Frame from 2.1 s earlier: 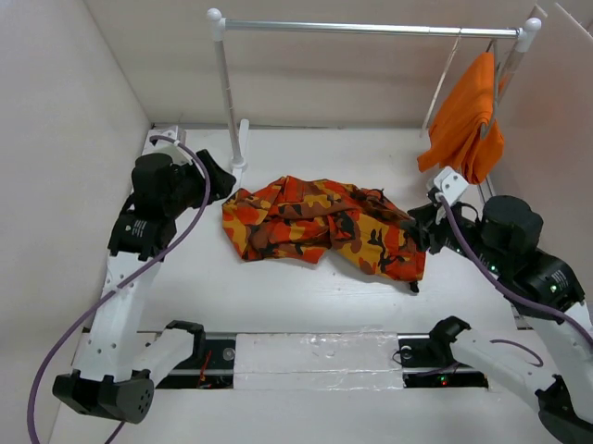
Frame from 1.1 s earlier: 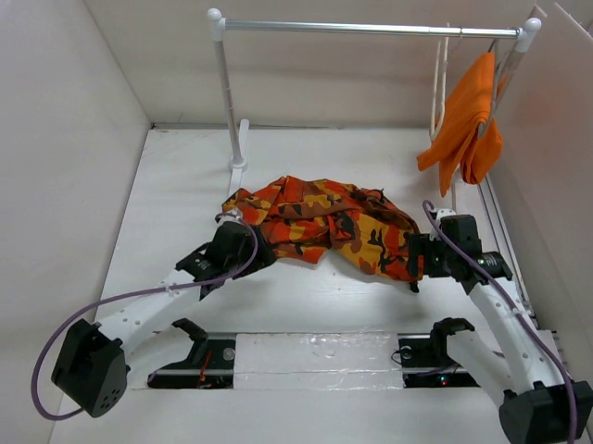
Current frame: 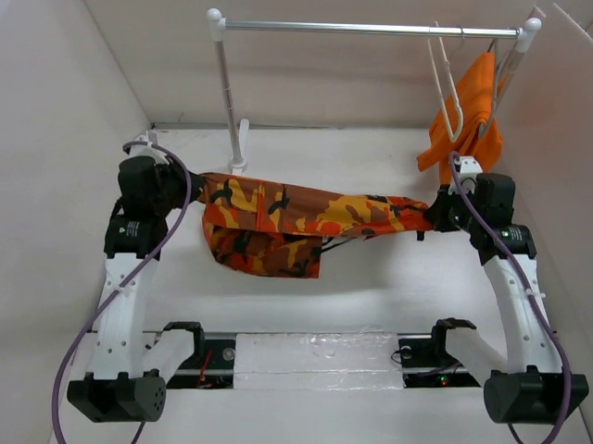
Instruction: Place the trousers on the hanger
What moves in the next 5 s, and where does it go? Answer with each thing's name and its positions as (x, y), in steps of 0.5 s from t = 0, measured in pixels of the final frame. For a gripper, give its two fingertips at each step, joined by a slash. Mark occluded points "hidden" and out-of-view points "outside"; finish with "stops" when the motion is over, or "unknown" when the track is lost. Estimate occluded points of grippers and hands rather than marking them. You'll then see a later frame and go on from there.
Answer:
orange camouflage trousers: (295, 220) (296, 224) (328, 229) (343, 239) (341, 240) (338, 238) (314, 235) (286, 253) stops
robot's left gripper: (199, 179)/(202, 178) (205, 171)/(208, 170) (313, 213)/(336, 216) (216, 225)/(241, 206) (232, 254)/(243, 241) (239, 242)/(241, 240) (198, 125)/(200, 123) (175, 138)/(181, 134) (191, 194)/(214, 182) (221, 245)/(243, 236) (227, 248)/(249, 238)
robot's right gripper: (428, 214)/(428, 214) (436, 208)/(436, 208) (469, 215)/(469, 215) (458, 222)/(458, 222) (441, 232)/(441, 232) (433, 230)/(433, 230) (421, 228)/(421, 228) (421, 226)/(421, 226) (439, 235)/(439, 235) (416, 249)/(438, 244) (419, 264)/(419, 264)

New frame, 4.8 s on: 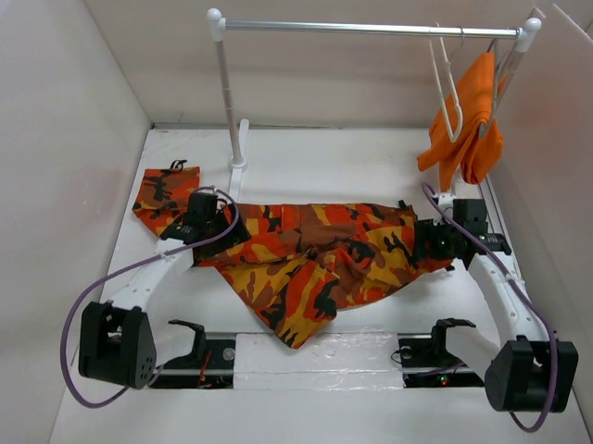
orange camouflage trousers: (287, 252) (287, 252) (287, 252) (287, 252) (292, 248) (294, 243) (295, 241) (295, 241) (287, 240) (276, 244) (275, 250)
robot's left gripper: (224, 248)/(250, 237) (237, 200)/(248, 194) (177, 212)/(199, 194) (168, 218)/(187, 204) (189, 183)/(190, 181) (192, 157)/(206, 146) (188, 237)/(208, 219) (203, 255)/(206, 252) (178, 197)/(180, 195) (109, 222)/(111, 219) (109, 255)/(117, 241)
robot's right gripper: (413, 253)/(435, 250) (429, 248)/(429, 248) (410, 250)/(424, 248) (403, 254)/(418, 250) (415, 253)/(415, 253) (411, 249)/(421, 247) (404, 242)/(422, 237) (402, 243)/(420, 237) (403, 244)/(421, 238) (397, 247)/(414, 241) (410, 245)/(428, 240)

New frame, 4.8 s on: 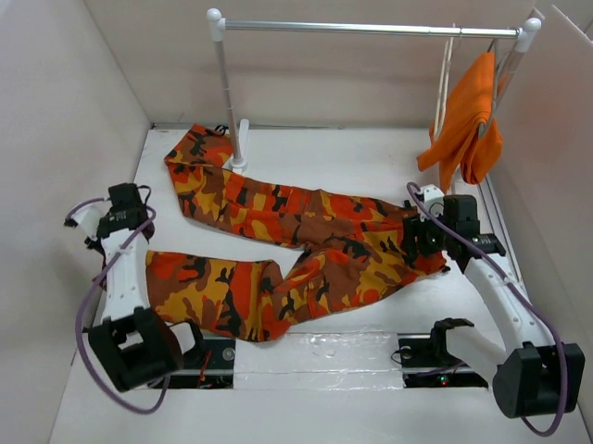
orange camouflage trousers: (275, 250) (275, 250) (276, 250) (279, 250) (280, 251) (280, 251) (285, 250) (291, 250) stops
robot's left gripper: (111, 262)/(112, 259) (192, 195)/(209, 182) (237, 226)/(253, 217) (248, 228)/(269, 222) (346, 247)/(365, 259) (373, 279)/(386, 289) (370, 297)/(371, 298) (378, 267)/(401, 285) (189, 183)/(206, 167) (177, 200)/(186, 183) (189, 179)/(190, 177)
robot's right gripper: (401, 245)/(418, 239) (421, 246)/(446, 245) (432, 267)/(432, 267) (421, 275)/(445, 280) (421, 231)/(440, 236) (415, 218)/(427, 222) (433, 207)/(433, 207) (442, 197)/(462, 203) (416, 230)/(416, 230) (356, 263)/(365, 257) (349, 266)/(358, 260)

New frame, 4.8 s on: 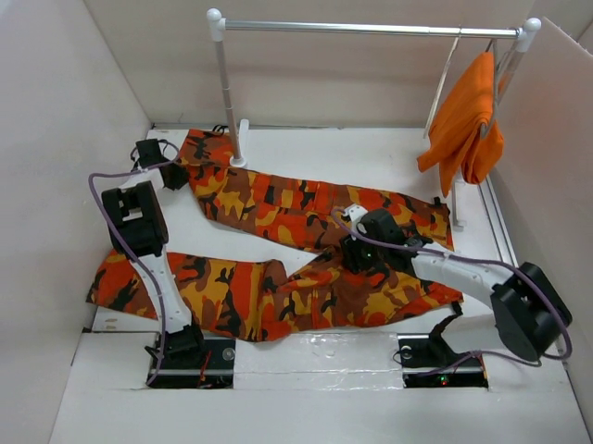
robot's left gripper: (187, 180)/(189, 176) (173, 167)/(175, 165) (179, 136)/(195, 125) (174, 192)/(180, 188) (196, 230)/(201, 226) (207, 230)/(210, 228) (148, 176)/(150, 174) (127, 188)/(147, 172) (274, 210)/(297, 209) (296, 235)/(318, 237) (291, 237)/(314, 239)
robot's right gripper: (344, 265)/(353, 258) (357, 256)/(366, 251) (365, 243)/(374, 239) (379, 246)/(388, 241) (373, 246)/(383, 241) (371, 248)/(381, 242) (388, 251)/(398, 247) (408, 247)/(420, 244) (451, 242)/(473, 248) (464, 268)/(465, 269) (500, 263)/(500, 263)

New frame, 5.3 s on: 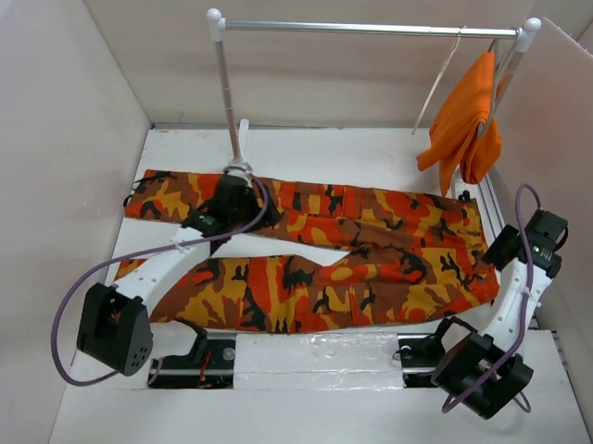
orange camouflage trousers: (309, 253) (309, 253) (309, 253) (309, 249) (309, 244) (309, 243) (309, 243) (309, 243) (309, 243) (311, 242) (315, 243)
robot's left gripper: (260, 222)/(282, 217) (189, 222)/(192, 218) (170, 262)/(171, 259) (176, 237)/(177, 235) (163, 225)/(172, 211) (122, 265)/(127, 251) (125, 273)/(129, 263) (128, 282)/(133, 269) (130, 266)/(131, 264) (137, 231)/(138, 228) (168, 222)/(170, 220)
robot's right gripper: (489, 261)/(508, 273) (410, 238)/(410, 238) (359, 256)/(359, 256) (377, 239)/(377, 239) (375, 241)/(375, 241) (374, 249)/(374, 249) (381, 247)/(381, 247) (384, 245)/(384, 245) (382, 245)/(382, 245) (388, 260)/(393, 258) (433, 258)/(433, 258)

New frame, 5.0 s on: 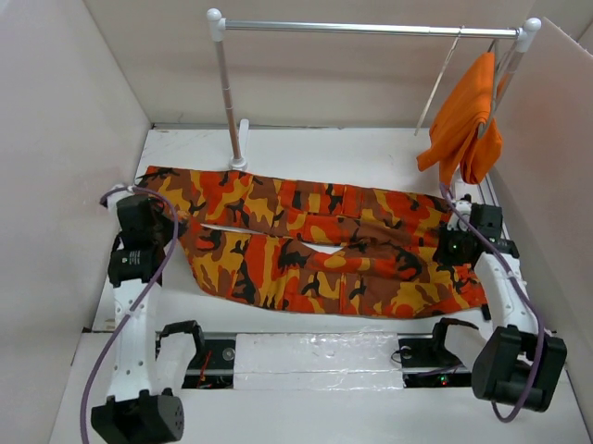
orange camouflage trousers: (315, 243) (318, 243) (318, 243) (314, 242) (317, 218) (315, 209) (315, 207) (314, 207) (313, 207) (318, 219) (325, 236)
robot's left gripper: (168, 222)/(170, 220) (221, 223)/(223, 222) (200, 212)/(203, 210) (162, 210)/(164, 209) (125, 209)/(126, 207) (129, 175)/(130, 173) (125, 180)/(142, 160) (184, 208)/(194, 198) (214, 236)/(231, 223) (224, 228)/(226, 227) (218, 258)/(235, 244)
robot's right gripper: (433, 258)/(433, 258) (488, 288)/(501, 299) (488, 297)/(496, 308) (483, 296)/(483, 296) (503, 236)/(503, 236) (486, 187)/(486, 187) (475, 177)/(495, 191) (470, 204)/(470, 204) (403, 235)/(424, 243) (432, 243)/(432, 243) (449, 241)/(471, 247)

